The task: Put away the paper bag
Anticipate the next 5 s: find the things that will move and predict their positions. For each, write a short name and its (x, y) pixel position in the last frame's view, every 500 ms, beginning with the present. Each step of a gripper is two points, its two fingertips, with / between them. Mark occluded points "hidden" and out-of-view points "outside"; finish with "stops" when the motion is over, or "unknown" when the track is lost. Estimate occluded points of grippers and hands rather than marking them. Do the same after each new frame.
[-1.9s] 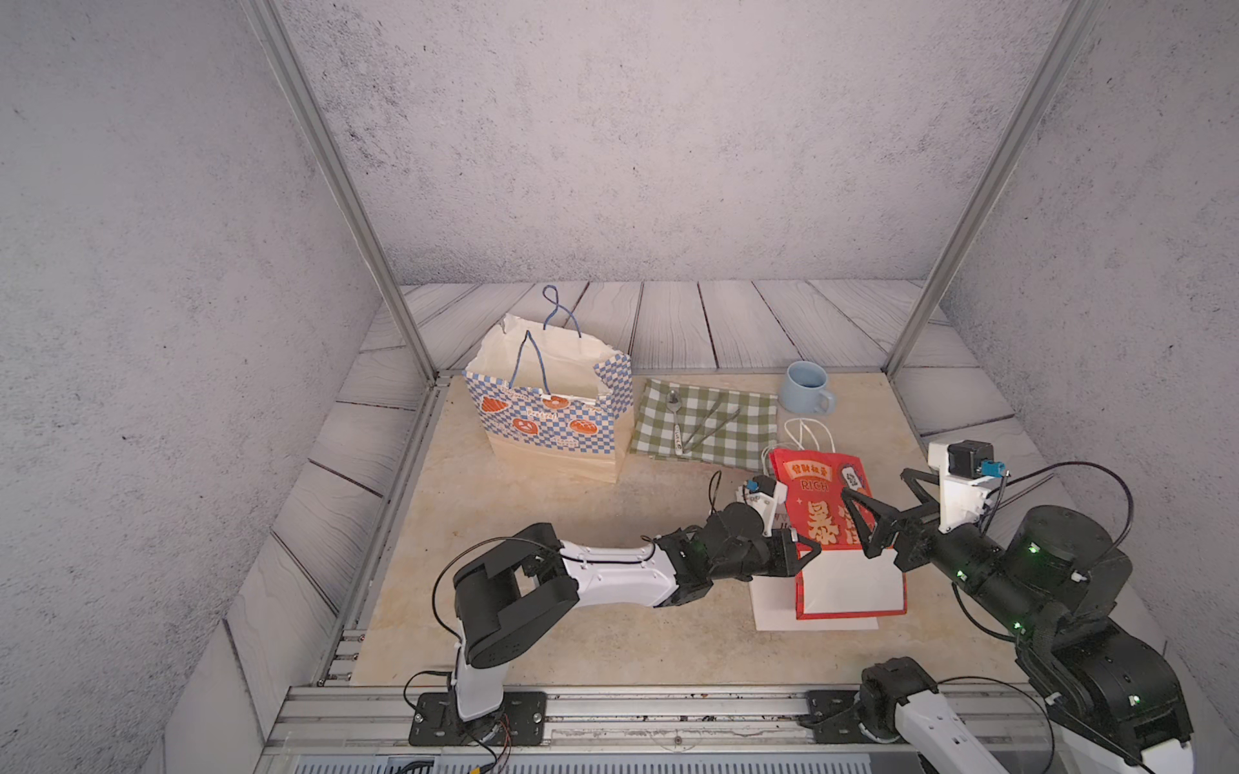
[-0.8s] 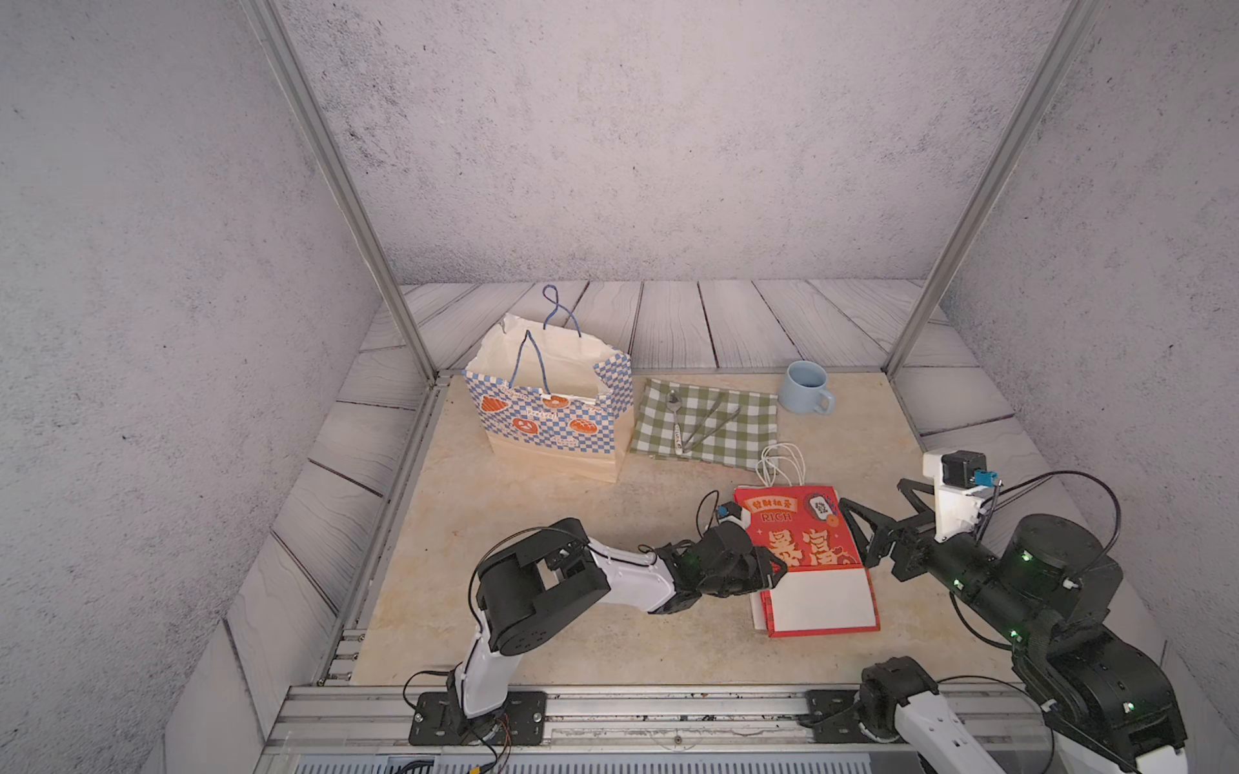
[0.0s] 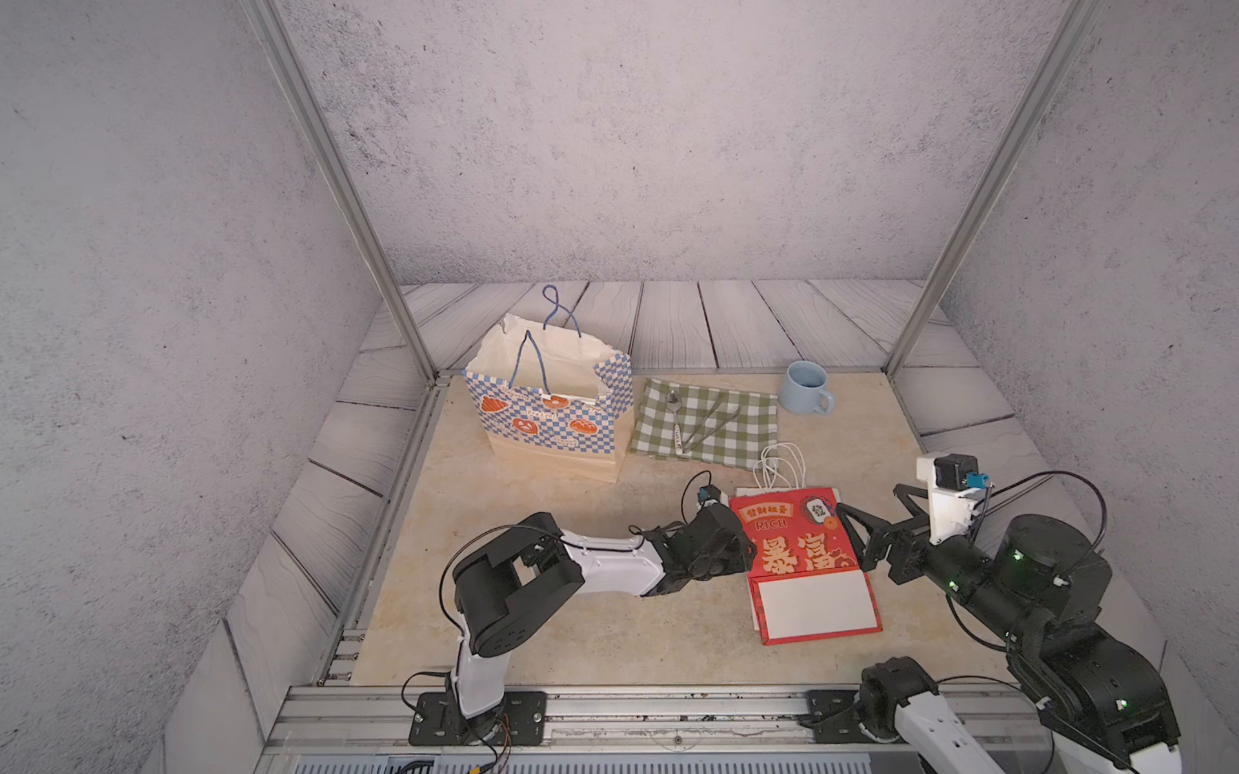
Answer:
robot's left gripper: (738, 552)/(757, 549) (714, 535)/(730, 532) (724, 525)/(739, 521) (750, 519)/(757, 517) (728, 514)/(736, 512) (724, 522)/(725, 522) (737, 513)/(738, 513) (706, 496)/(708, 495) (645, 452)/(649, 451) (512, 487)/(516, 485) (503, 543)/(507, 538)
robot's right gripper: (838, 505)/(894, 489) (831, 499)/(883, 508) (885, 528)/(907, 548) (872, 553)/(877, 558) (856, 543)/(859, 546) (854, 542)/(856, 545) (853, 542)/(855, 545) (868, 540)/(878, 550) (871, 478)/(893, 494) (740, 449)/(769, 444) (625, 450)/(646, 426)

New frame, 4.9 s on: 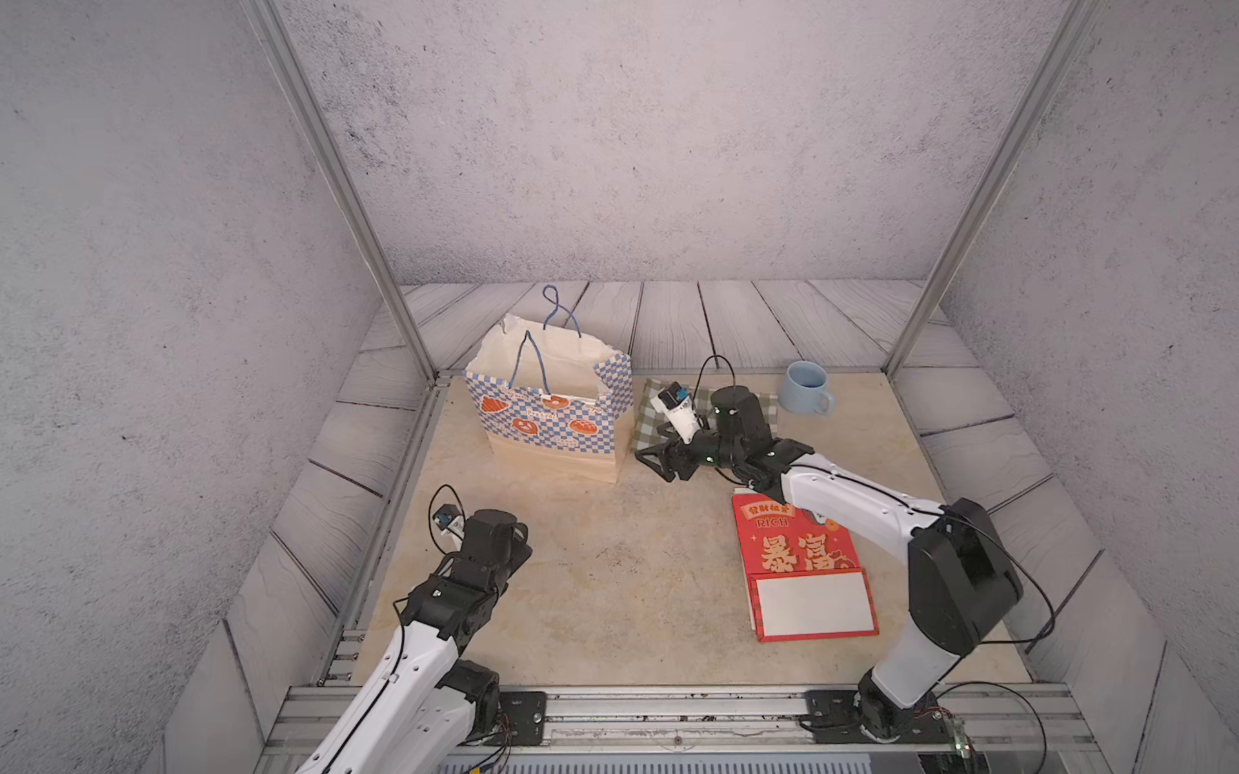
blue checkered paper bag: (550, 397) (550, 397) (548, 398) (546, 401) (561, 457) (635, 491) (656, 507) stops
robot's left gripper: (505, 545)/(509, 541) (503, 538)/(507, 534) (507, 539)/(511, 535) (491, 543)/(496, 538) (446, 528)/(472, 516) (497, 529)/(529, 534) (552, 516)/(582, 539) (562, 496)/(585, 525) (580, 474)/(594, 507) (597, 490)/(603, 516) (596, 475)/(608, 518)
robot's right gripper: (637, 453)/(659, 429) (602, 427)/(619, 406) (592, 413)/(599, 404) (594, 415)/(594, 414) (627, 450)/(628, 449) (708, 501)/(708, 499) (728, 536)/(734, 517) (729, 551)/(739, 519) stops

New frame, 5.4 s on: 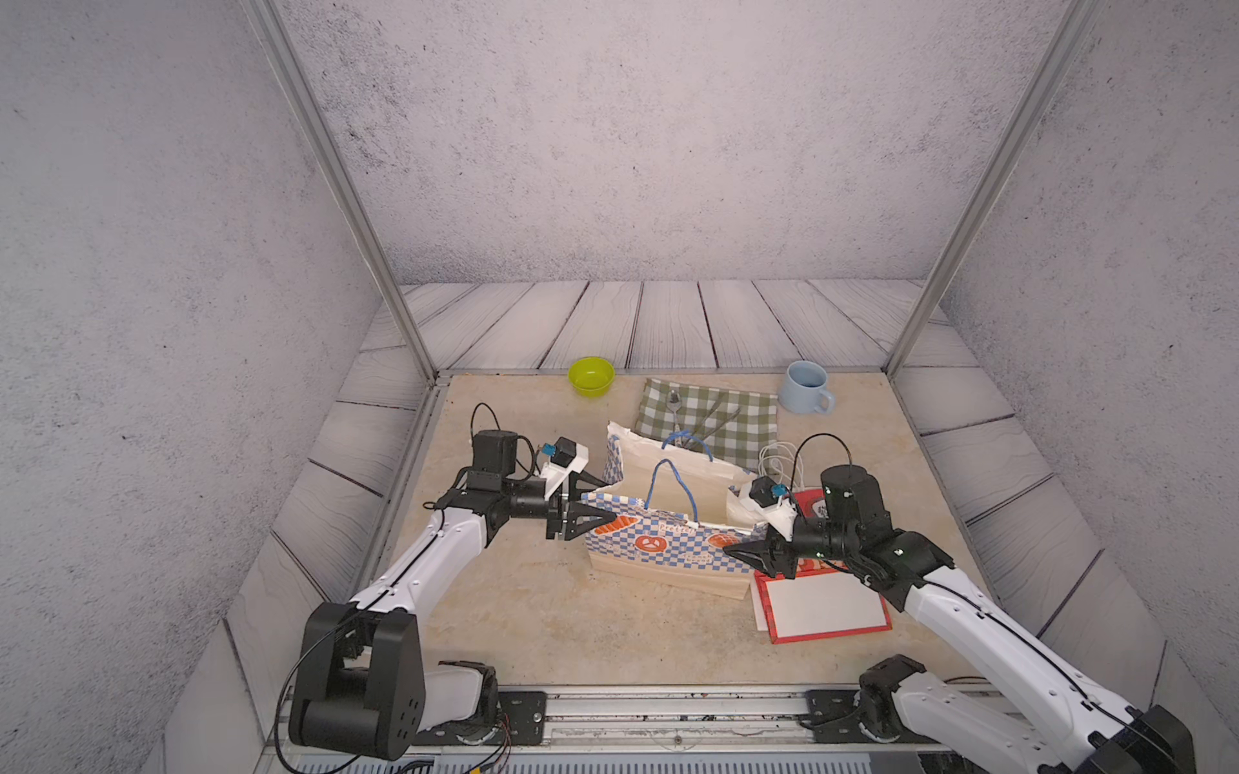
robot's left gripper: (614, 490)/(615, 516) (599, 502)/(611, 545) (613, 518)/(616, 538) (604, 517)/(609, 537) (598, 518)/(607, 548) (598, 523)/(605, 548) (592, 496)/(598, 511) stops
robot's right gripper: (725, 550)/(734, 520) (726, 546)/(735, 519) (724, 542)/(733, 515) (743, 562)/(758, 532) (739, 560)/(752, 538) (729, 548)/(740, 527) (746, 542)/(766, 514) (738, 527)/(766, 479) (734, 521)/(757, 472) (731, 520)/(740, 486) (732, 513)/(736, 494)

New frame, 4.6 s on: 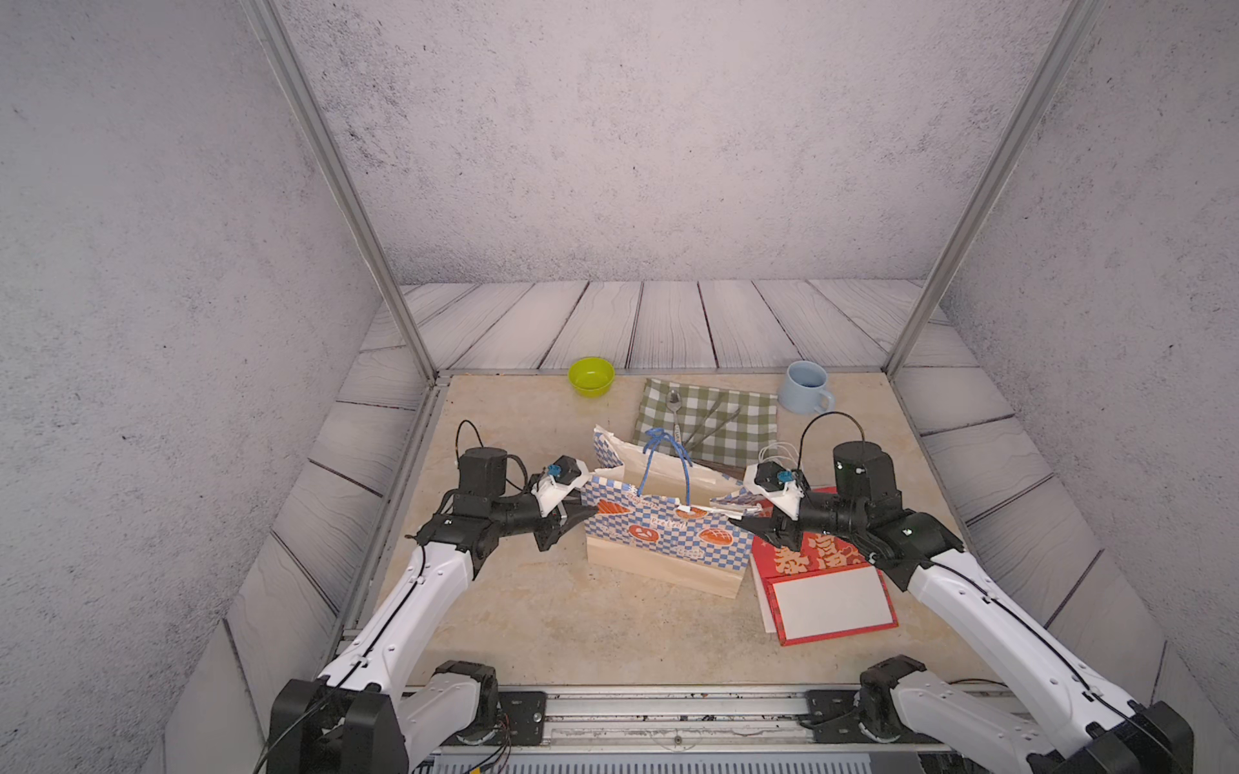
blue checkered paper bag: (668, 519) (666, 519) (662, 511) (664, 499) (679, 540) (674, 536) (668, 544) (668, 534) (669, 530) stops
robot's left gripper: (592, 499)/(597, 510) (587, 494)/(595, 511) (561, 487)/(583, 519) (536, 459)/(578, 505) (581, 446)/(600, 507) (600, 471)/(599, 511) (600, 487)/(600, 495) (599, 488)/(599, 490) (601, 480)/(601, 482) stops
robot's right gripper: (732, 519)/(739, 488) (732, 511)/(736, 495) (732, 493)/(732, 491) (742, 477)/(743, 475) (768, 514)/(768, 512) (764, 508)/(764, 506) (759, 504)/(759, 502) (758, 531)/(763, 477) (750, 511)/(749, 485) (753, 509)/(753, 477) (752, 475)/(753, 456)

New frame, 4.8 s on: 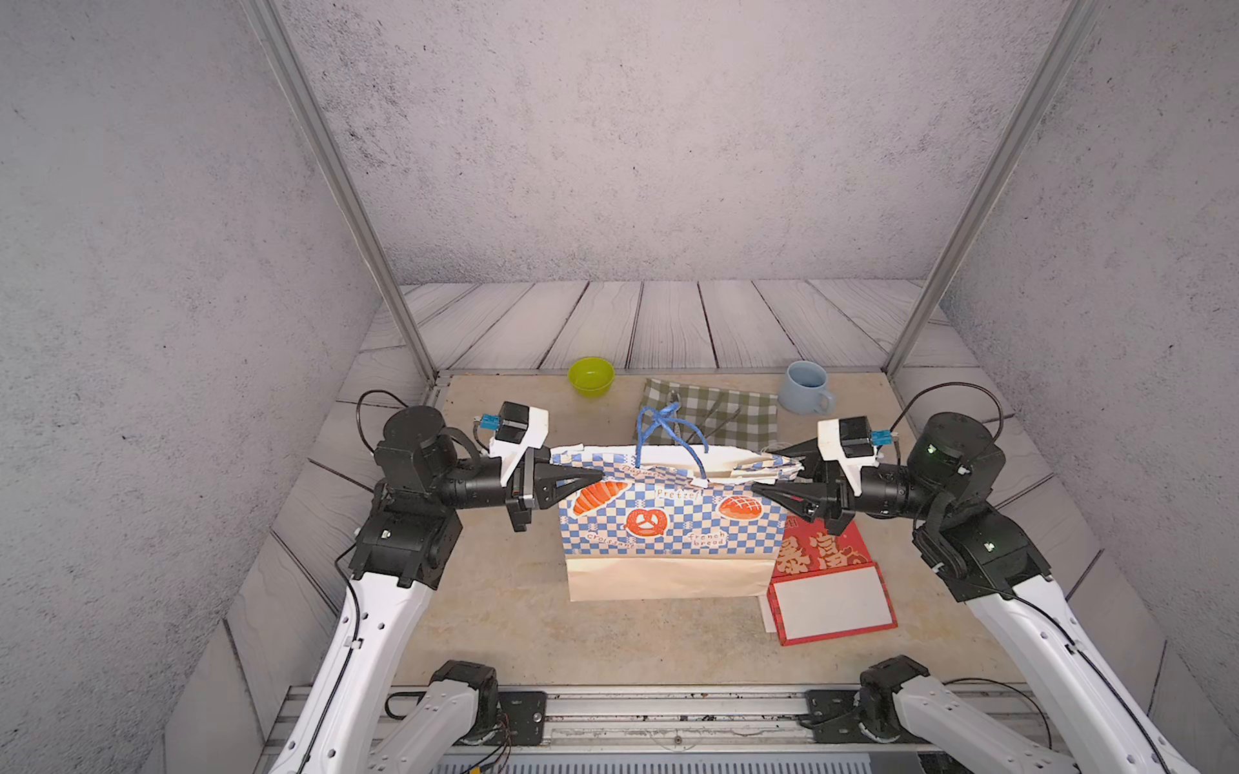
robot's right gripper: (755, 487)/(756, 460) (751, 486)/(752, 453) (747, 483)/(748, 459) (751, 467)/(752, 452) (750, 468)/(750, 453) (749, 463)/(749, 461) (748, 485)/(748, 462) (747, 506)/(748, 461) (745, 509)/(745, 487) (755, 537)/(757, 480) (748, 517)/(749, 482)

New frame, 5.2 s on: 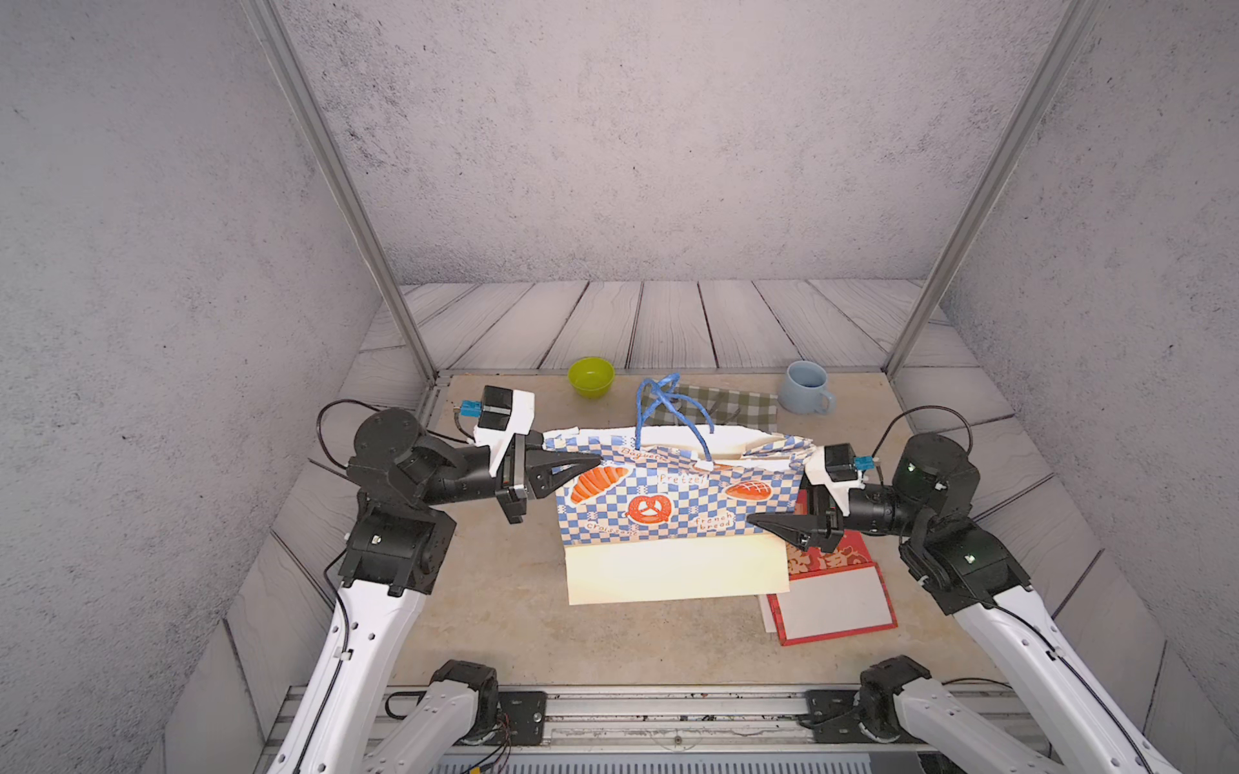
blue checkered paper bag: (678, 513) (676, 515) (676, 508) (677, 514) (676, 507) (677, 507) (681, 504) (679, 496) (679, 486) (692, 478) (690, 476)
robot's left gripper: (599, 455)/(599, 457) (600, 457)/(600, 459) (600, 458)/(601, 460) (602, 458)/(602, 460) (601, 448)/(607, 500) (604, 469)/(605, 488) (603, 460)/(606, 504) (602, 482)/(604, 500) (571, 450)/(593, 518) (543, 494)/(579, 558) (556, 449)/(590, 512)
robot's right gripper: (749, 518)/(751, 476) (757, 504)/(758, 487) (765, 492)/(770, 450) (760, 465)/(761, 463) (766, 459)/(766, 457) (771, 456)/(772, 454) (774, 457)/(774, 455) (770, 451)/(770, 449) (774, 448)/(774, 447) (799, 442)/(799, 440) (790, 452)/(790, 450)

